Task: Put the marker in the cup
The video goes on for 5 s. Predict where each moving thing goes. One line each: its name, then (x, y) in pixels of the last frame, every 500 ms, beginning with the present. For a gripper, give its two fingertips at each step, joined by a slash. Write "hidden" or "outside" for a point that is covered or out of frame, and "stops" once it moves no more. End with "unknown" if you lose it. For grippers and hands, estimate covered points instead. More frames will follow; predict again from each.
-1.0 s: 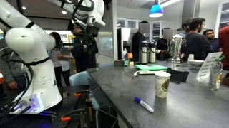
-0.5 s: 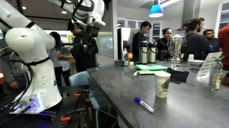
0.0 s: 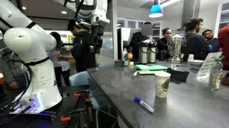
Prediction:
white marker with blue cap: (144, 105) (144, 105) (144, 105) (144, 105) (144, 105) (144, 105) (144, 105) (149, 102) (158, 97) (166, 92) (178, 76)
gripper: (93, 53)/(98, 53) (109, 61)/(118, 59) (124, 76)/(134, 72) (124, 77)/(135, 73) (129, 84)/(141, 79) (141, 98)/(153, 94) (145, 108)/(158, 104) (146, 111)/(155, 108) (153, 110)/(156, 109) (172, 97)/(174, 96) (187, 74)/(188, 73)

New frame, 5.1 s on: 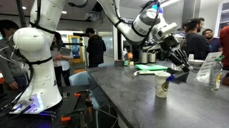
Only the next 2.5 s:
white marker with blue cap: (179, 74) (177, 66) (172, 66) (169, 69) hidden hidden
gripper: (188, 72)/(189, 71) (184, 62)/(185, 62) (178, 61)/(178, 61) (176, 65)/(176, 64) (174, 65)/(176, 64) (166, 63)/(170, 60)

